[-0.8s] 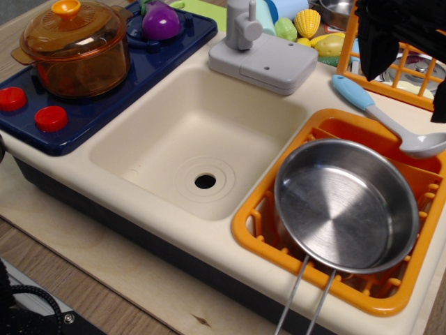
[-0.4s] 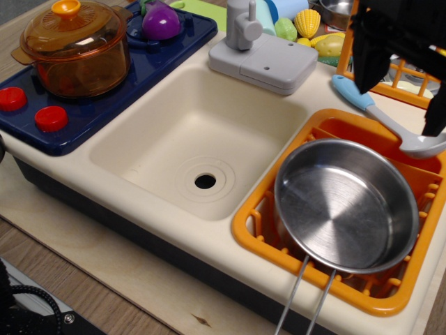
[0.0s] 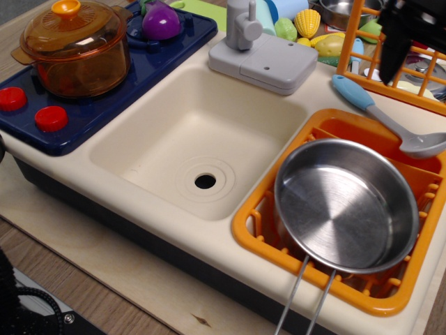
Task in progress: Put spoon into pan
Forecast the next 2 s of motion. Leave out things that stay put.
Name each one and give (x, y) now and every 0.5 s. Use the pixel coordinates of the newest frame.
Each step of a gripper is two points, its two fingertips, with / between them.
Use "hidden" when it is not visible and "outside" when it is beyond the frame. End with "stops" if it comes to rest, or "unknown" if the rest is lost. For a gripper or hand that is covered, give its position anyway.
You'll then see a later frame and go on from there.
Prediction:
grey spoon with blue handle: (390, 121) (390, 121) (390, 120) (380, 112) (377, 77)
black robot gripper: (385, 84)/(445, 126) (406, 112)/(445, 155) (405, 148)/(445, 181) (419, 158)/(444, 170) (435, 131)/(445, 139)

